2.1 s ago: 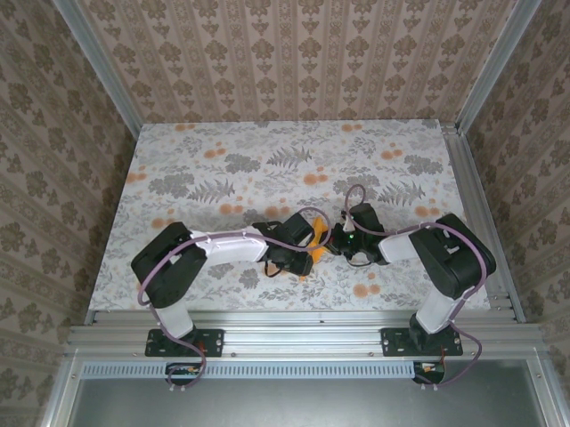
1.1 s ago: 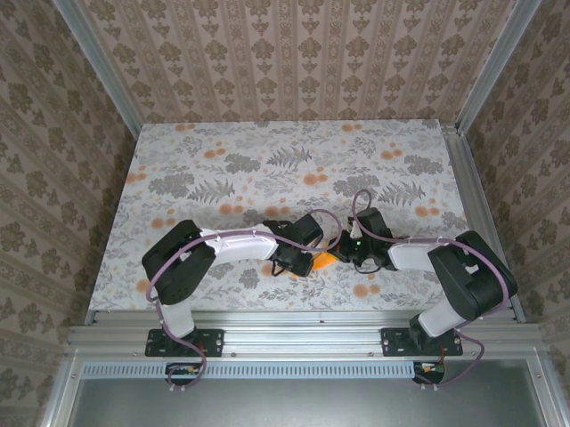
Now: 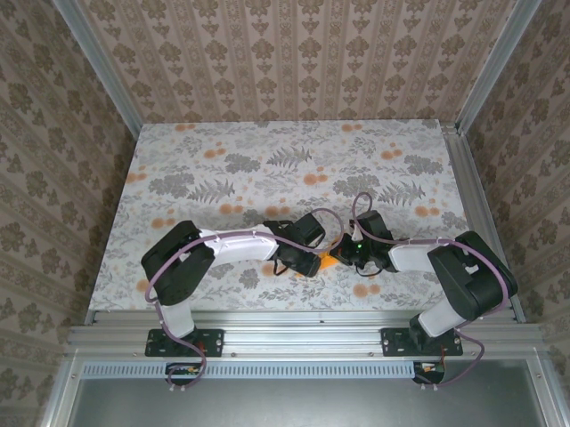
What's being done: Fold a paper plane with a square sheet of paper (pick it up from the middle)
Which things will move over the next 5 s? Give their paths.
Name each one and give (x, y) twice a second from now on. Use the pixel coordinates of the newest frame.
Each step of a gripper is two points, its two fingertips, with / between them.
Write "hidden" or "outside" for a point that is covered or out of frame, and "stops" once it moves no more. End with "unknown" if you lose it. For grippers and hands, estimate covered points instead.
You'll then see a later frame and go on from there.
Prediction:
robot's left gripper: (299, 262)/(312, 268) (302, 262)/(314, 270) (301, 261)/(315, 272) (301, 260)/(314, 274) (300, 260)/(314, 273) (301, 260)/(313, 273) (301, 260)/(313, 273) (301, 260)/(314, 273) (302, 248)/(316, 257) (310, 257)/(315, 259) (313, 263)/(315, 264)

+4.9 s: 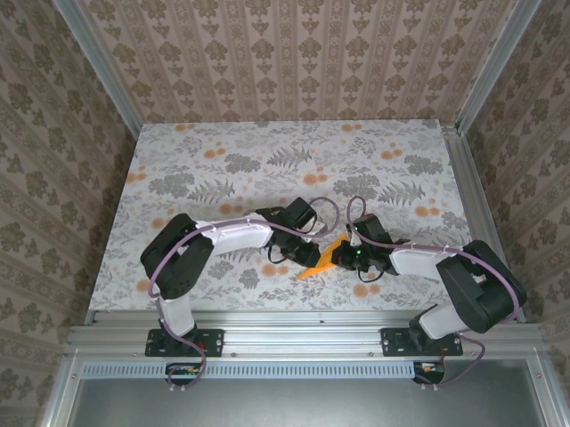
robot's left gripper: (312, 262)/(315, 263) (317, 266)/(320, 267) (317, 271)/(320, 272) (317, 270)/(320, 271) (319, 267)/(322, 269) (319, 265)/(321, 266) (317, 263)/(321, 265) (306, 262)/(312, 265) (302, 270)/(308, 272) stops
robot's right gripper: (331, 261)/(332, 261) (331, 260)/(332, 261) (330, 260)/(331, 260) (331, 260)/(333, 261) (334, 261)/(338, 263) (330, 261)/(331, 262) (327, 261)/(328, 261) (327, 261)/(328, 261) (327, 261)/(328, 261) (327, 260)/(328, 261) (321, 251)/(323, 252)

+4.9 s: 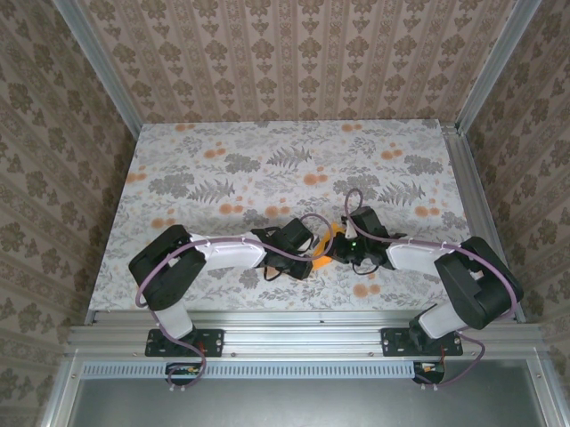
robot's left gripper: (302, 269)/(305, 271) (301, 269)/(304, 270) (301, 269)/(303, 270) (301, 269)/(302, 270) (296, 271)/(296, 271) (289, 275)/(292, 276) (280, 278)/(284, 280) (302, 258)/(303, 258) (302, 270)/(302, 270) stops
robot's right gripper: (323, 253)/(324, 253) (315, 251)/(316, 251) (312, 247)/(313, 248) (312, 247)/(313, 247) (310, 249)/(311, 249) (310, 250)/(310, 251) (310, 249)/(311, 249) (311, 248)/(311, 248) (311, 247)/(312, 247) (312, 247)/(312, 247) (306, 245)/(307, 246)

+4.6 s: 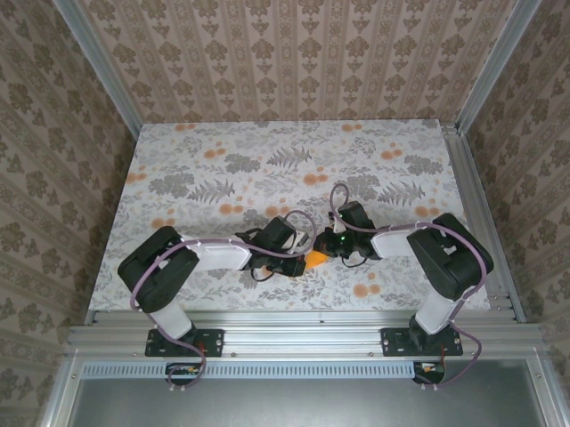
robot's left gripper: (302, 270)/(302, 270) (303, 270)/(304, 270) (303, 270)/(303, 271) (302, 271)/(302, 271) (301, 270)/(301, 270) (301, 270)/(301, 270) (298, 272)/(299, 272) (298, 272)/(299, 272) (299, 271)/(299, 271) (297, 271)/(300, 272) (296, 256)/(309, 262)
robot's right gripper: (312, 247)/(313, 248) (305, 248)/(306, 249) (312, 250)/(313, 250) (321, 238)/(321, 239) (329, 228)/(329, 229) (346, 214)/(346, 214) (326, 243)/(328, 244) (315, 260)/(316, 260) (332, 251)/(333, 252) (338, 242)/(342, 243) (340, 241)/(347, 245)

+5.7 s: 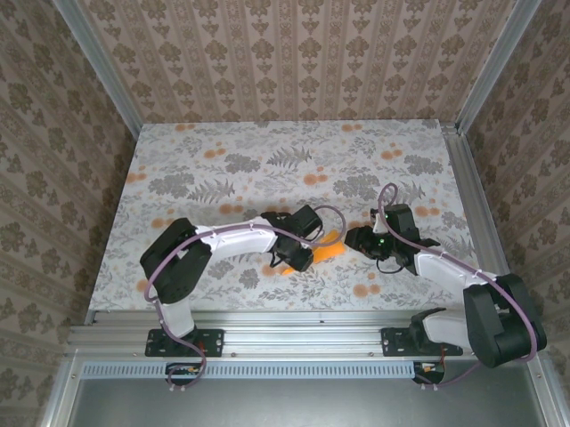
orange paper plane: (321, 250) (316, 245) (313, 241) (313, 243) (313, 243) (311, 244) (310, 241) (312, 236) (317, 239) (319, 251) (317, 253)
robot's left gripper: (297, 259)/(303, 264) (297, 258)/(298, 258) (297, 256)/(297, 256) (297, 256)/(297, 256) (298, 256)/(298, 256) (297, 258)/(297, 258) (298, 256)/(298, 256) (298, 254)/(302, 254) (282, 246)/(291, 246) (272, 249)/(282, 248) (272, 250)/(282, 249)
robot's right gripper: (344, 240)/(351, 244) (336, 244)/(343, 250) (312, 251)/(320, 260) (309, 247)/(317, 256) (306, 250)/(314, 259) (302, 250)/(309, 258) (302, 254)/(306, 259) (304, 256)/(304, 257) (319, 253)/(320, 253) (326, 268)/(330, 267) (322, 268)/(326, 266)

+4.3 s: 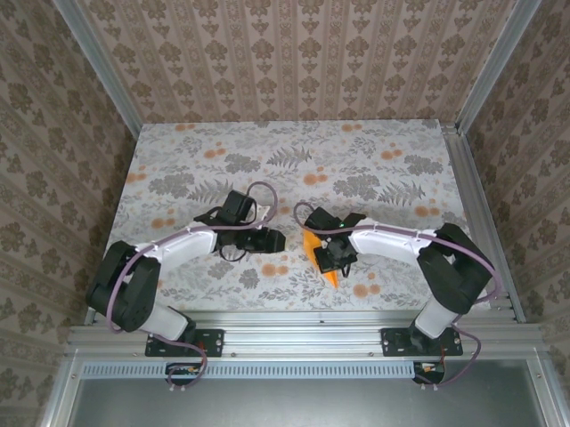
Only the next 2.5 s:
orange paper plane: (320, 251) (318, 252) (315, 254) (313, 254) (310, 253) (307, 252)
robot's left gripper: (274, 247)/(285, 247) (272, 249)/(282, 249) (272, 251)/(282, 250) (271, 252)/(282, 252) (267, 226)/(282, 229) (222, 194)/(252, 202)
robot's right gripper: (327, 266)/(329, 266) (324, 267)/(327, 265) (319, 268)/(323, 265) (319, 266)/(321, 264) (313, 246)/(326, 242) (341, 207)/(364, 205)

